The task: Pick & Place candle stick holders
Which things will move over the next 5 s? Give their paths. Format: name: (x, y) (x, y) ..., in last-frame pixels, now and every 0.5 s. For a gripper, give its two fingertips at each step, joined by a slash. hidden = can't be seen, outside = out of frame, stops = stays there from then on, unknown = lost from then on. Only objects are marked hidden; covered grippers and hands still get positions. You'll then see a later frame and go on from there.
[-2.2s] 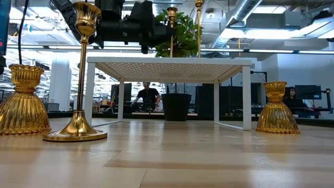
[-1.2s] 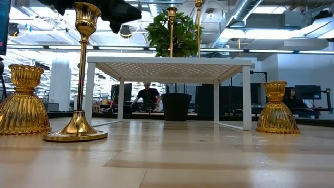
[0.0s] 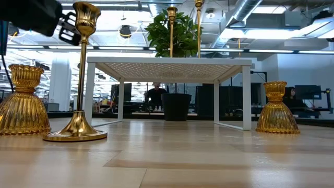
short brass candlestick: (80, 74) (80, 74) (80, 74) (80, 74) (81, 74) (96, 76) (96, 76) (96, 76) (93, 69) (75, 33) (86, 23)
ribbed amber glass candle holder: (23, 100) (23, 100) (23, 100) (23, 100) (23, 100) (31, 100) stops
robot's left gripper: (42, 11)/(41, 11) (28, 1)/(28, 1) outside (9, 1)/(9, 1) (54, 29)/(50, 25) (84, 53)/(78, 42) (84, 49)/(80, 42) (95, 46)/(93, 40) (103, 54)/(101, 49) (81, 20)/(80, 19) outside

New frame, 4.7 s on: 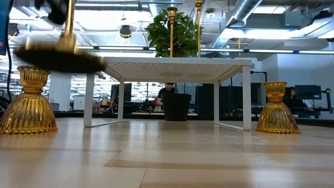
short brass candlestick: (68, 18) (98, 26) (129, 33) (142, 38) (145, 42) stops
robot's left gripper: outside outside (147, 19)/(147, 19) (150, 47)/(150, 46) (154, 46)/(154, 45) (152, 51)/(153, 50) (153, 50)/(155, 46) (149, 35)/(151, 29) (131, 25)/(131, 18) outside outside

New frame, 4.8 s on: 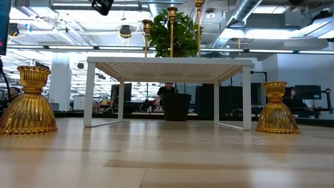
ribbed amber glass candle holder: (277, 108) (277, 108) (277, 108) (277, 108) (277, 108) (277, 108) (277, 108) (277, 108) (276, 108) (276, 107) (290, 103)
robot's right gripper: outside (271, 19)/(271, 19) (288, 34)/(288, 34) (306, 16)/(306, 16) (320, 37)/(320, 37) (309, 80)/(309, 80) (292, 97)/(293, 97) (274, 103)/(279, 107) (255, 102)/(264, 105) (260, 107)/(264, 108) (265, 101)/(267, 104)

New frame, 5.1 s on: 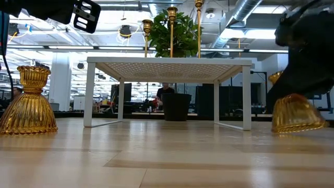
ribbed amber glass candle holder: (293, 102) (282, 36) (229, 25) (203, 28) (196, 38) (192, 43) stops
robot's right gripper: (267, 99)/(269, 102) (251, 35)/(253, 45) (202, 5)/(205, 12) (190, 27)/(194, 31) (185, 35)/(189, 38) (176, 49)/(181, 52) (180, 49)/(185, 52) (183, 30)/(190, 38) outside (221, 26)/(221, 27) (205, 48)/(205, 48)

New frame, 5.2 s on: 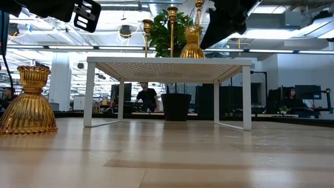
robot's left gripper: outside outside outside outside outside outside (79, 20)/(79, 19) (76, 35)/(76, 34) (56, 44)/(56, 44) (28, 52)/(27, 52) (44, 55)/(42, 51)
robot's right gripper: (202, 48)/(202, 48) (208, 43)/(208, 43) (230, 6)/(230, 6) outside outside outside (249, 23)/(249, 23) (272, 25)/(272, 25) (262, 31)/(262, 31) (260, 33)/(260, 33) (261, 35)/(261, 35)

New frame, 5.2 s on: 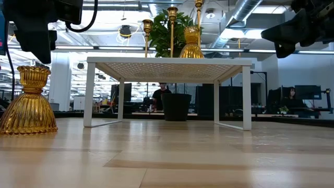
ribbed amber glass candle holder: (30, 100) (31, 100) (32, 100) (48, 65) (64, 29) (107, 17) (143, 34) (148, 43) stops
robot's left gripper: (42, 57)/(39, 49) (40, 74)/(35, 63) (37, 78)/(34, 71) (30, 78)/(29, 76) (48, 16)/(48, 13) outside (138, 33)/(139, 32) (143, 33)/(144, 31) (146, 34)/(150, 28) (141, 14)/(144, 7) outside
robot's right gripper: (261, 35)/(261, 35) (262, 39)/(262, 39) (263, 46)/(263, 46) (263, 46)/(263, 46) (263, 46)/(263, 46) (263, 48)/(263, 48) (264, 54)/(264, 54) stops

